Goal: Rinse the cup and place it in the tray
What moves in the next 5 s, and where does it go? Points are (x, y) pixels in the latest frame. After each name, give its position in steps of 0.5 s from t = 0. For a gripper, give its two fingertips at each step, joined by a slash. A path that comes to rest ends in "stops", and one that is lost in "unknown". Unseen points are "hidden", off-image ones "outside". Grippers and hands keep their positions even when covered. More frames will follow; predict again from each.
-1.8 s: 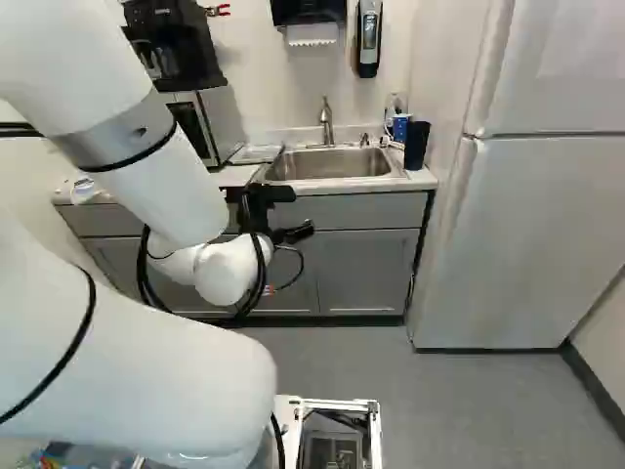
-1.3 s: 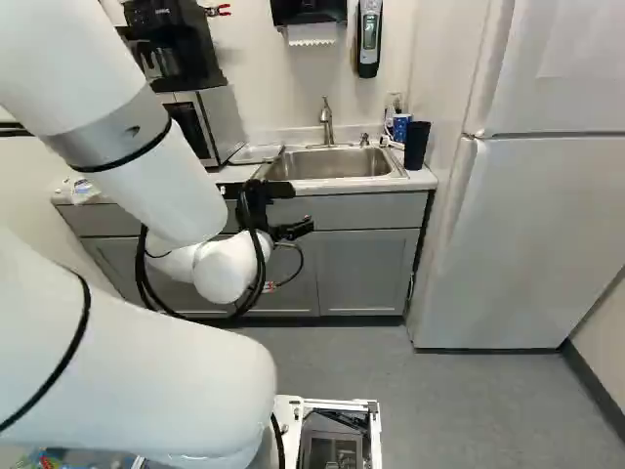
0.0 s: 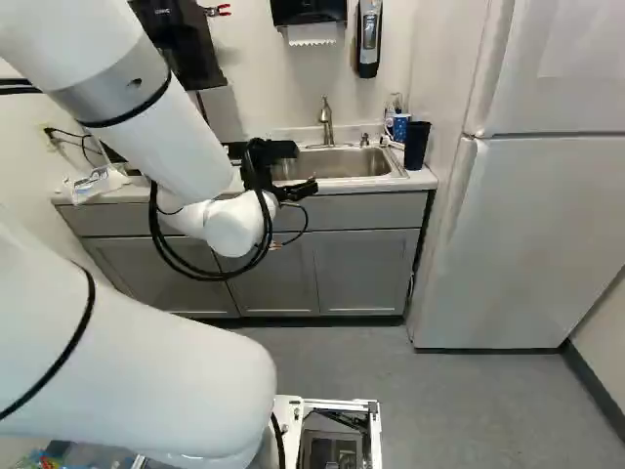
black gripper with orange fingertips: (269, 181)/(315, 182) (269, 169)/(315, 171) (269, 158)/(315, 160) (269, 148)/(315, 149) (268, 138)/(315, 140) (268, 128)/(315, 130) (267, 118)/(315, 120) (267, 108)/(315, 110) (266, 98)/(314, 100) (266, 87)/(314, 89) (265, 78)/(314, 80)

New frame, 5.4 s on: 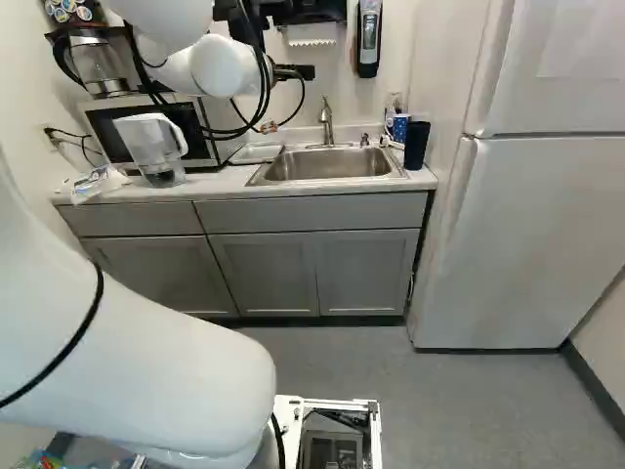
dark blue tumbler cup: (416, 145) (416, 145) (416, 145) (416, 145) (416, 145) (417, 148) (418, 150) (419, 154) (417, 158) (407, 160) (407, 163)
metal faucet handle: (325, 104) (325, 104) (325, 104) (325, 104) (325, 104) (323, 104) (319, 105) (316, 107) (309, 108) (296, 110) (292, 111)

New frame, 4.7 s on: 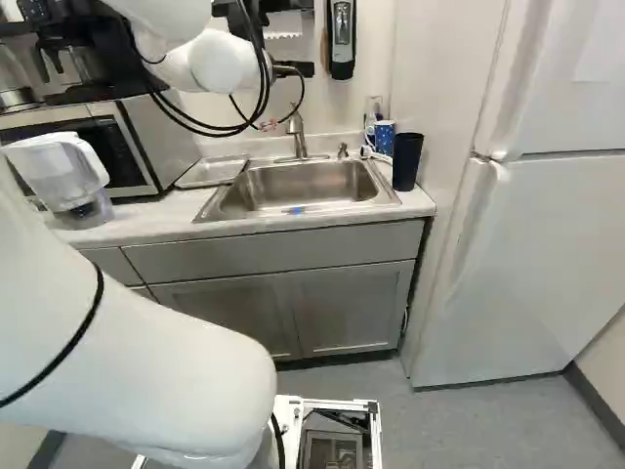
black gripper with orange fingertips: (265, 67)/(313, 69) (265, 67)/(313, 69) (265, 67)/(313, 69) (265, 68)/(314, 70) (267, 72)/(317, 74) (269, 79)/(320, 81) (272, 87)/(323, 89) (275, 95)/(326, 97) (278, 99)/(328, 101) stops

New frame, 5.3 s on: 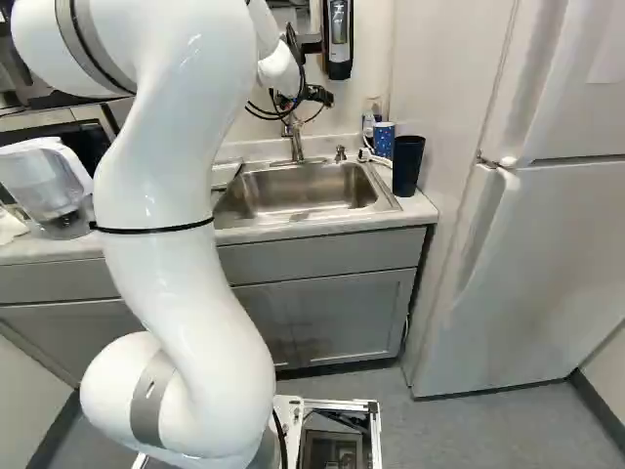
black gripper with orange fingertips: (281, 99)/(330, 101) (281, 95)/(330, 96) (280, 95)/(329, 96) (274, 97)/(324, 98) (268, 100)/(318, 101) (264, 117)/(313, 118) (260, 137)/(308, 137) (257, 157)/(303, 157) (259, 152)/(306, 155) (261, 147)/(309, 152) (263, 142)/(311, 149)

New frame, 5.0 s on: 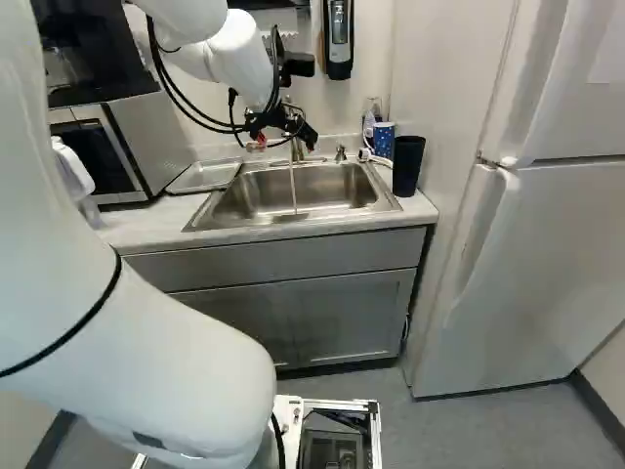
black gripper with orange fingertips: (263, 142)/(311, 149) (272, 130)/(320, 144) (281, 119)/(326, 135) (290, 108)/(334, 125) (301, 105)/(344, 124) (311, 102)/(353, 122) (321, 101)/(363, 123) (330, 109)/(370, 134) (338, 119)/(375, 146) (349, 130)/(383, 156) (361, 139)/(393, 165)

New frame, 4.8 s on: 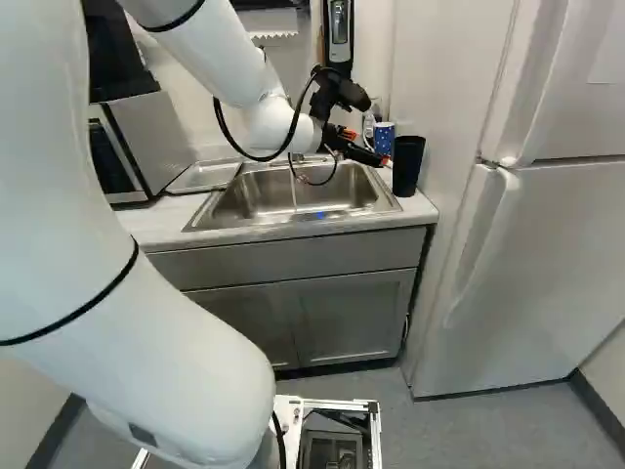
dark blue tumbler cup: (407, 165) (407, 165) (407, 165) (407, 165) (407, 165) (407, 165) (407, 165) (407, 165) (407, 164) (406, 159) (404, 148)
black gripper with orange fingertips: (355, 136)/(389, 162) (368, 144)/(398, 168) (376, 144)/(406, 167) (380, 145)/(409, 168) (383, 153)/(410, 175) (383, 155)/(409, 176) (389, 154)/(415, 174) (395, 152)/(421, 173) (401, 154)/(422, 170) (403, 151)/(421, 164) (401, 141)/(420, 154)

